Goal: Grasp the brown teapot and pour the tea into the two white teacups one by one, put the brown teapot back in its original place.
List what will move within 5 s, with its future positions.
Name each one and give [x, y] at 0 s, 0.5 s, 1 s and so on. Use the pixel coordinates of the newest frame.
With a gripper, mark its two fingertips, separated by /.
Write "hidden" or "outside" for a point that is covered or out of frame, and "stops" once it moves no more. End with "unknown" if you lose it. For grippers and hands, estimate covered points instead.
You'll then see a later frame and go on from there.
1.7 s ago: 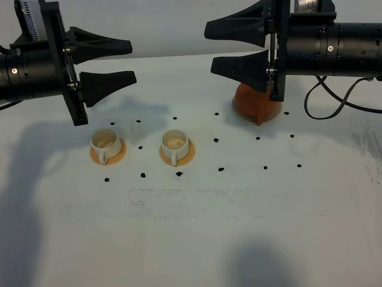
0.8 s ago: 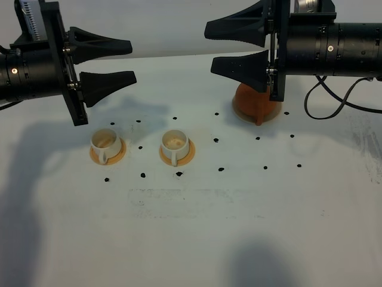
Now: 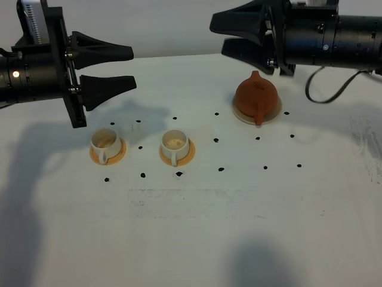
left gripper: [133, 53]/[135, 83] [119, 22]/[121, 39] outside outside outside outside outside outside outside outside outside
right gripper: [211, 23]/[223, 47] [203, 8]/[214, 22] [194, 4]/[206, 13] [183, 10]/[196, 17] [179, 14]/[193, 20] [169, 23]/[185, 26] [148, 43]/[167, 40] [146, 50]/[166, 46] [146, 46]/[165, 42] [149, 58]/[167, 52] [163, 51]/[181, 48]

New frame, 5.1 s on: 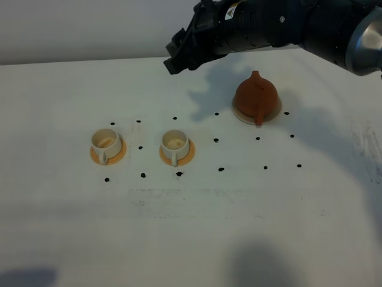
right gripper: [168, 48]/[186, 47] [200, 56]/[217, 56] [223, 62]/[240, 64] [232, 74]/[249, 76] [245, 101]/[263, 102] [247, 111]/[264, 112] [246, 110]/[263, 111] [248, 107]/[265, 108] [251, 105]/[267, 106] stops

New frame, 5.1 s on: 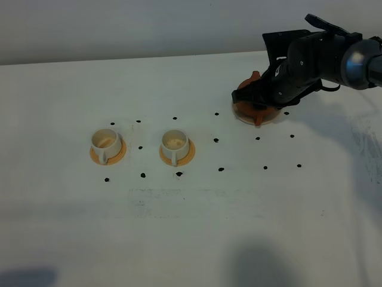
brown teapot: [257, 97] [257, 97] [256, 97] [255, 96] [253, 95] [251, 89] [247, 80] [239, 87] [221, 108] [207, 122] [204, 131]
right gripper: [250, 105]/[266, 105] [252, 106]/[264, 106] [255, 108]/[261, 108] [255, 108]/[261, 107] [255, 106]/[261, 106] [254, 100]/[260, 100] [253, 93]/[259, 92] [248, 101]/[254, 99] [234, 120]/[239, 117] [222, 132]/[228, 128] [221, 139]/[226, 135]

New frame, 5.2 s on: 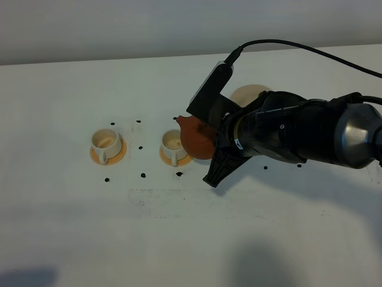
brown teapot: [203, 136] [208, 135] [207, 133] [202, 138] [203, 142] [209, 143] [208, 138] [207, 134] [206, 131] [206, 129] [206, 125]
right gripper: [220, 143]/[225, 138] [225, 142]/[230, 136] [224, 139]/[228, 134] [221, 142]/[224, 137] [221, 145]/[224, 139] [226, 145]/[229, 139] [226, 141]/[228, 135] [225, 137]/[226, 131] [224, 135]/[225, 129] [223, 132]/[224, 126] [224, 128]/[224, 122]

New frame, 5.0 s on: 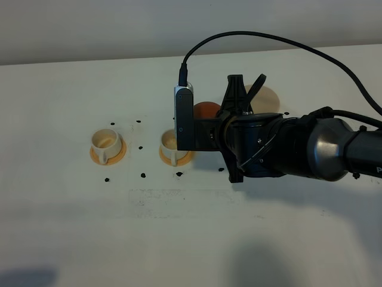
brown teapot: [206, 126] [206, 123] [207, 124] [207, 123] [205, 120] [205, 116] [206, 115] [208, 113] stops
right gripper: [224, 129]/[224, 123] [224, 126]/[224, 120] [225, 125]/[224, 119] [225, 124]/[223, 118] [223, 121]/[222, 115] [223, 117]/[221, 111] [224, 115]/[222, 109] [226, 113]/[224, 107] stops

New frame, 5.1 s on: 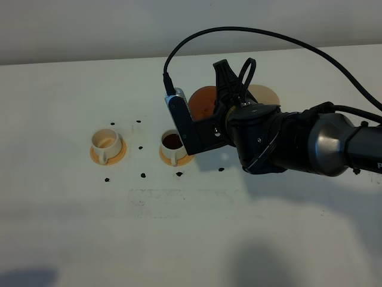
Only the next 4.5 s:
brown teapot: [208, 111] [208, 110] [207, 110] [206, 112] [207, 115] [209, 117] [215, 124] [216, 133] [213, 125] [193, 88]
right gripper: [226, 111]/[224, 105] [226, 110]/[224, 104] [225, 111]/[223, 105] [225, 115]/[224, 109] [225, 120]/[227, 114] [226, 124]/[230, 119] [231, 132]/[236, 127] [231, 140]/[236, 136] [228, 131]/[233, 127] [210, 96]/[215, 91]

